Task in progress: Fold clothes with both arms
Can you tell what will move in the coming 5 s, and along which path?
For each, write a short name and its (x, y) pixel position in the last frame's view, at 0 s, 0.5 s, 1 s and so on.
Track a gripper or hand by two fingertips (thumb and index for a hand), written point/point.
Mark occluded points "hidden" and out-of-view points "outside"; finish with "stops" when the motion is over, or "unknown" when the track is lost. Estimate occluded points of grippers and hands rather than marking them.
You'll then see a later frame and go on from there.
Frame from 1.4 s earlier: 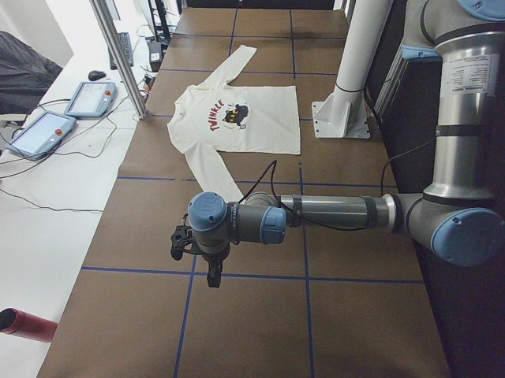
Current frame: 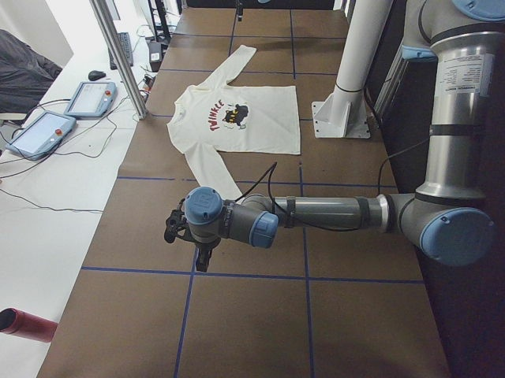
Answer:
person's hand: outside outside outside (36, 82)/(39, 91) (41, 90)/(45, 93) (41, 89)/(45, 93) (40, 88)/(44, 94) (41, 91)/(43, 96) (42, 95)/(43, 99) stops
robot's right gripper: (241, 22)/(239, 15) (245, 38)/(244, 31) (248, 47)/(247, 40) (249, 50)/(248, 43) (249, 51)/(248, 44) (249, 50)/(249, 49) (245, 49)/(245, 49) (225, 53)/(224, 53) (199, 55)/(199, 55) (202, 88)/(202, 88) (217, 113)/(216, 113)

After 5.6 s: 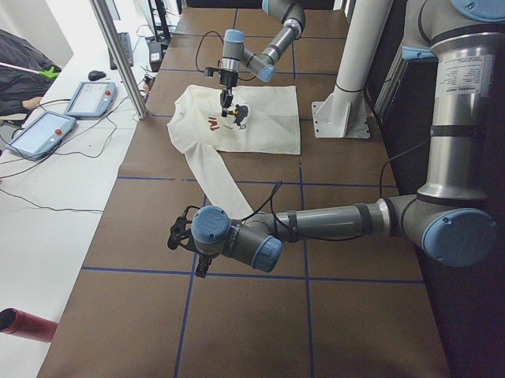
robot's left gripper: (204, 268)/(214, 241) (204, 268)/(213, 241) (203, 267)/(213, 241) (196, 259)/(205, 232) (206, 235)/(207, 211) (238, 218)/(233, 197) (245, 231)/(239, 212) (244, 235)/(238, 216) (243, 232)/(239, 219) (241, 229)/(239, 222) (239, 219)/(239, 219)
robot's right gripper: (224, 118)/(224, 118) (225, 119)/(225, 119) (228, 125)/(226, 124) (227, 121)/(225, 117) (213, 90)/(215, 82) (211, 56)/(211, 48) (215, 50)/(214, 42) stops

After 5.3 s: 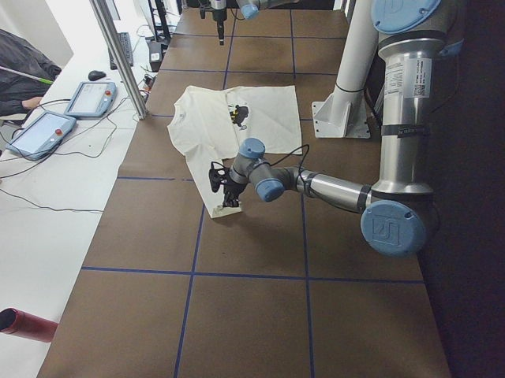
cream long-sleeved shirt: (228, 129) (231, 125) (233, 120) stops
robot's left gripper: (225, 206)/(225, 205) (196, 150)/(196, 149) (199, 79)/(199, 78) (209, 64)/(209, 64) (218, 78)/(218, 77) (226, 87)/(224, 72) (225, 97)/(224, 82) (238, 111)/(241, 97) (244, 112)/(248, 97) stops
robot's right gripper: (222, 45)/(222, 38) (235, 40)/(235, 32) (238, 41)/(238, 33) (237, 42)/(237, 34) (235, 43)/(236, 35) (233, 48)/(233, 40) (236, 58)/(237, 51) (262, 77)/(264, 70) (285, 90)/(287, 83) (289, 93)/(291, 84) (289, 92)/(291, 84)

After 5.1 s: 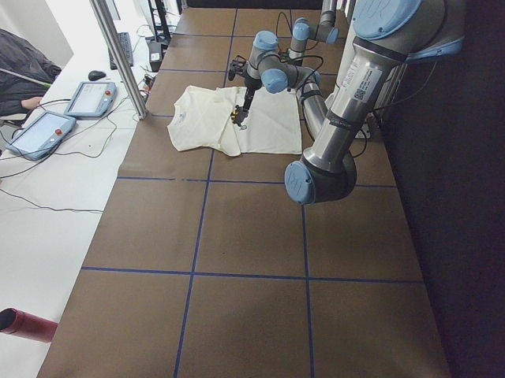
cream long-sleeved shirt: (235, 120) (235, 120) (235, 120) (235, 120) (235, 119) (235, 119) (235, 119) (235, 119) (235, 119) (240, 118) (248, 115)
robot's left gripper: (244, 111)/(248, 96) (244, 111)/(248, 96) (248, 119)/(251, 104) (269, 144)/(267, 127) (296, 154)/(291, 141) (297, 156)/(292, 146) (297, 157)/(293, 148) (298, 156)/(295, 148) (297, 151)/(296, 150) (297, 144)/(297, 144) (311, 126)/(311, 125)
robot's right gripper: (289, 92)/(291, 84) (289, 89)/(289, 88) (289, 86)/(289, 86) (287, 84)/(287, 84) (287, 84)/(287, 84) (286, 83)/(286, 83) (286, 82)/(286, 82) (286, 82)/(286, 82) (286, 82)/(286, 82) (285, 78)/(285, 78) (297, 66)/(297, 66)

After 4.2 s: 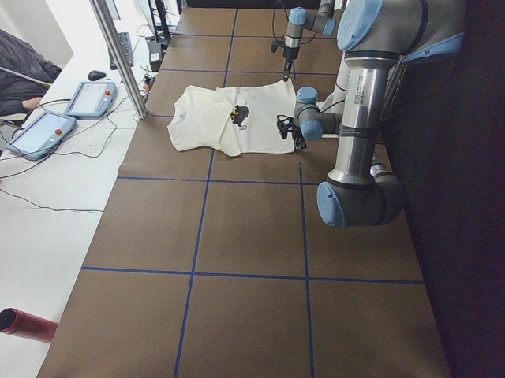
cream long-sleeved shirt: (235, 119) (244, 116) (252, 114) (252, 114) (244, 117) (235, 120) (232, 120) stops
robot's left gripper: (296, 149)/(296, 149) (301, 136)/(300, 136) (320, 121)/(320, 121) (317, 119)/(317, 118) (280, 122)/(280, 122) (245, 128)/(245, 128) (222, 140)/(222, 140) (212, 147)/(212, 147) (210, 149)/(210, 148) (210, 151)/(209, 142) (208, 154)/(208, 138)
robot's right gripper: (285, 81)/(285, 81) (288, 73)/(288, 73) (304, 61)/(304, 61) (297, 60)/(297, 60) (264, 57)/(264, 57) (235, 62)/(235, 61) (213, 72)/(213, 72) (209, 78)/(209, 78) (208, 79)/(208, 79) (208, 80)/(211, 77) (220, 82)/(223, 77)

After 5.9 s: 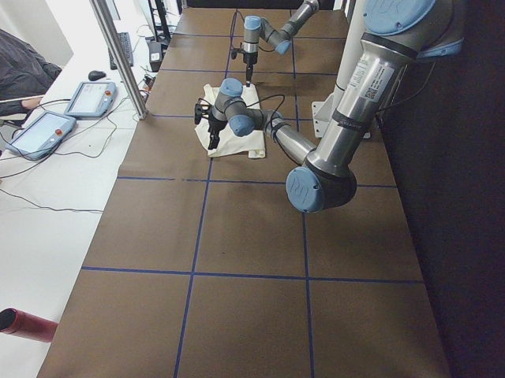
cream long-sleeved shirt: (230, 121) (232, 120) (234, 119) (240, 115) (256, 107) (261, 106) stops
robot's left gripper: (210, 149)/(210, 133) (211, 149)/(211, 133) (217, 145)/(215, 128) (228, 138)/(225, 121) (234, 134)/(233, 118) (242, 131)/(241, 115) (259, 138)/(256, 123) (277, 140)/(271, 127) (273, 139)/(268, 128) (270, 138)/(267, 132) (259, 135)/(258, 134)
robot's right gripper: (248, 87)/(249, 82) (250, 89)/(250, 87) (253, 84)/(253, 83) (268, 81)/(268, 81) (298, 77)/(298, 77) (303, 78)/(302, 76) (283, 75)/(284, 72) (273, 75)/(275, 72) stops

